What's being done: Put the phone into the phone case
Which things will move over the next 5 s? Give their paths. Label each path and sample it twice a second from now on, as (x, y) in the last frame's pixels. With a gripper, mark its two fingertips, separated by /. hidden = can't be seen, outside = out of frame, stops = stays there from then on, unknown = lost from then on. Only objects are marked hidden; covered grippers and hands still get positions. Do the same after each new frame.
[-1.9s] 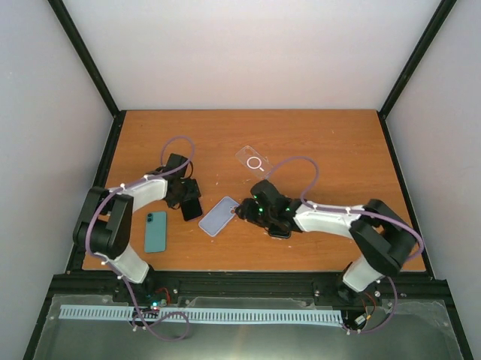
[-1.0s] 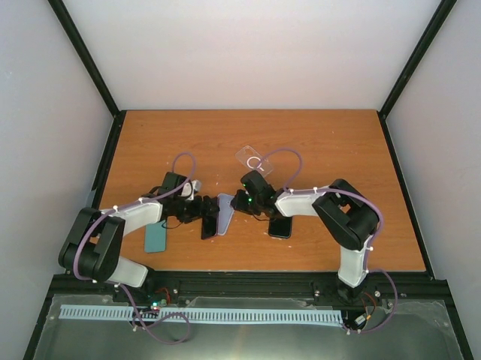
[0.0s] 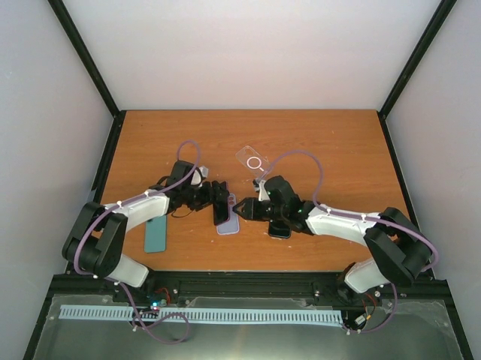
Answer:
black phone with purple edge: (220, 204) (223, 205) (227, 209) (224, 209) (222, 210) (226, 211) (227, 212) (226, 213) stops
robot's left gripper: (214, 200)/(228, 193) (217, 202)/(230, 194) (213, 203)/(230, 193) (210, 208)/(225, 200) (213, 209)/(225, 203) (214, 215)/(223, 208) (211, 212)/(219, 206) (216, 219)/(222, 214) stops
robot's right gripper: (233, 209)/(241, 210) (228, 211)/(231, 211) (233, 216)/(234, 216) (230, 216)/(231, 216) (228, 217)/(229, 217) (233, 218)/(238, 219) (234, 212)/(244, 215) (227, 209)/(236, 213) (225, 204)/(231, 210) (225, 214)/(229, 218) (230, 217)/(231, 218)

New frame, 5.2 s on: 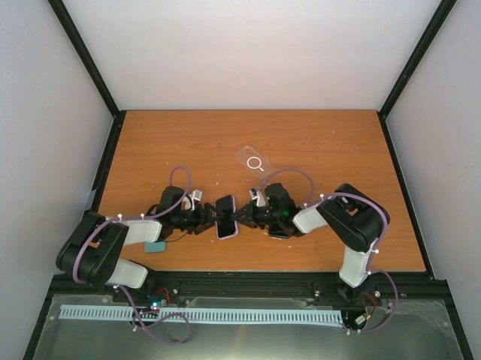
black phone with purple edge: (226, 217) (225, 202) (226, 201) (229, 200) (232, 203) (233, 214) (233, 217) (233, 220) (236, 219) (237, 214) (237, 205)
lavender phone case: (226, 217) (225, 202) (226, 201) (229, 200) (232, 203) (233, 214) (233, 217) (233, 220) (236, 219) (237, 214) (237, 205)
robot's left gripper: (215, 223)/(224, 214) (220, 209)/(224, 205) (222, 206)/(222, 206) (224, 204)/(224, 204) (227, 207)/(227, 206) (228, 220)/(228, 219) (228, 221)/(228, 220) (228, 223)/(228, 223) (230, 219)/(230, 219) (230, 216)/(231, 216) (230, 209)/(230, 208)
robot's right gripper: (231, 217)/(232, 218) (232, 203)/(233, 204) (234, 206)/(238, 210) (235, 216)/(236, 216) (238, 217)/(240, 220) (238, 198)/(250, 201) (237, 198)/(250, 201) (238, 200)/(248, 203) (248, 200)/(249, 201) (247, 201)/(252, 204) (242, 209)/(243, 210)

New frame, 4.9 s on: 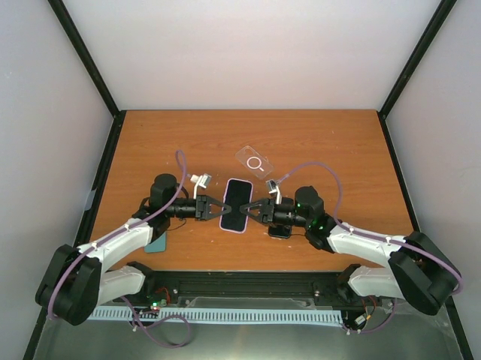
black phone with purple edge: (237, 205) (236, 205) (233, 200) (234, 200) (234, 206) (242, 209) (250, 211) (261, 214) (288, 219) (307, 222) (310, 224)
lavender phone case: (237, 205) (236, 205) (233, 200) (234, 200) (234, 206) (242, 209) (250, 211) (261, 214) (289, 219) (308, 222) (310, 224)
robot's left gripper: (230, 209)/(230, 209) (229, 208)/(230, 207) (227, 203)/(228, 202) (226, 202)/(227, 202) (227, 211)/(227, 211) (227, 214)/(228, 214) (227, 212)/(228, 211) (203, 206)/(221, 197) (163, 219)/(181, 200) (141, 226)/(153, 201) (128, 234)/(138, 208)
robot's right gripper: (240, 208)/(243, 210) (242, 209)/(243, 209) (236, 218)/(237, 219) (236, 217)/(237, 218) (241, 199)/(247, 202) (242, 189)/(245, 191) (244, 188)/(245, 189) (275, 193)/(277, 195) (310, 205)/(312, 206) (315, 203)/(319, 205) (315, 199)/(328, 206)

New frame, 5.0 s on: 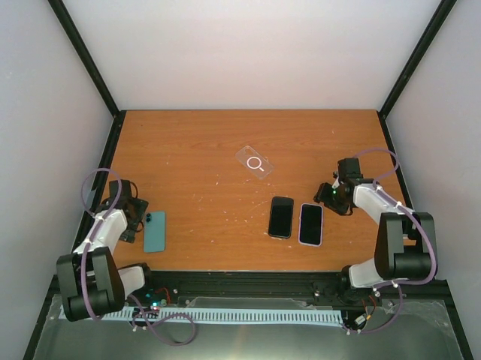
teal phone: (155, 232) (155, 232) (164, 232) (167, 233) (168, 233) (177, 232) (185, 229) (186, 229) stops
clear case with white ring: (254, 162) (254, 162) (254, 162) (254, 162) (255, 169) (255, 182) (251, 197) stops
robot's left gripper: (128, 234)/(138, 209) (133, 233)/(143, 208) (154, 226)/(160, 201) (151, 234)/(158, 208) (154, 237)/(161, 211) (167, 238)/(175, 213) (179, 238)/(188, 212) (160, 222)/(172, 198) (111, 197)/(128, 172) (97, 201)/(114, 174) (103, 203)/(120, 177)
robot's right gripper: (315, 198)/(328, 205) (289, 179)/(300, 182) (251, 166)/(264, 165) (244, 172)/(255, 170) (244, 179)/(253, 177) (251, 200)/(258, 198) (254, 211)/(263, 210) (222, 218)/(237, 214) (182, 237)/(204, 224) (177, 240)/(197, 224) (178, 236)/(195, 222)

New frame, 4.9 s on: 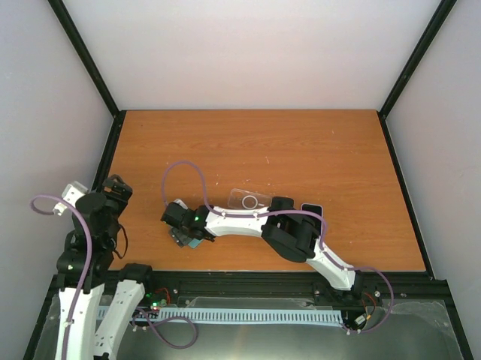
teal phone: (186, 230) (201, 232) (211, 228) (211, 228) (209, 229) (207, 227) (204, 224) stops
clear case with white ring: (250, 201) (250, 201) (250, 201) (250, 201) (250, 201) (250, 201) (250, 201) (249, 202) (245, 207) (242, 212) (240, 214)
robot's left gripper: (99, 202)/(116, 176) (133, 213)/(149, 190) (178, 224)/(188, 210) (193, 229)/(198, 218) (196, 224)/(197, 220) (197, 223)/(198, 222) (192, 216)/(193, 214) (189, 216)/(190, 215) (190, 213)/(191, 212) (191, 215)/(192, 214) (192, 218)/(192, 217)
robot's right gripper: (178, 236)/(195, 222) (193, 237)/(208, 225) (203, 231)/(220, 223) (200, 230)/(216, 224) (199, 231)/(215, 225) (201, 230)/(219, 223) (236, 211)/(251, 203) (244, 212)/(250, 208) (232, 218)/(236, 217) (220, 221)/(229, 218) (204, 239)/(214, 227)

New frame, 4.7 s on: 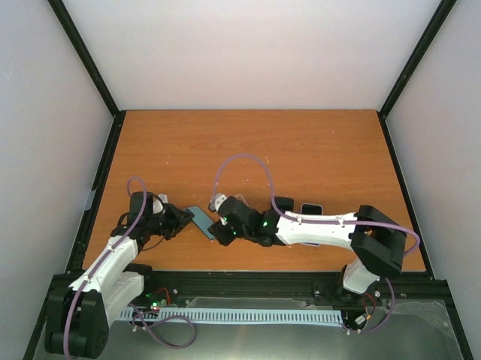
teal phone: (203, 223) (204, 224) (206, 226) (212, 224) (233, 208) (237, 210) (231, 210) (230, 216) (234, 219) (239, 218) (242, 217)
clear case with white ring: (240, 214) (240, 214) (240, 214) (241, 214) (242, 214) (240, 214) (233, 213) (232, 218) (234, 220) (239, 219) (242, 218)
robot's left gripper: (192, 217)/(192, 215) (192, 219)/(192, 217) (192, 219)/(192, 217) (187, 224)/(195, 203) (187, 216)/(196, 200) (191, 213)/(199, 201) (194, 214)/(201, 202) (198, 215)/(205, 205) (200, 217)/(207, 208) (202, 218)/(209, 209) (208, 221)/(215, 212)
robot's right gripper: (209, 230)/(220, 220) (206, 236)/(214, 225) (210, 231)/(211, 230) (219, 231)/(220, 230) (243, 213)/(245, 212) (246, 215)/(247, 215) (238, 217)/(239, 217) (235, 224)/(237, 225) (238, 228)/(246, 229) (239, 225)/(253, 225) (242, 218)/(259, 217)

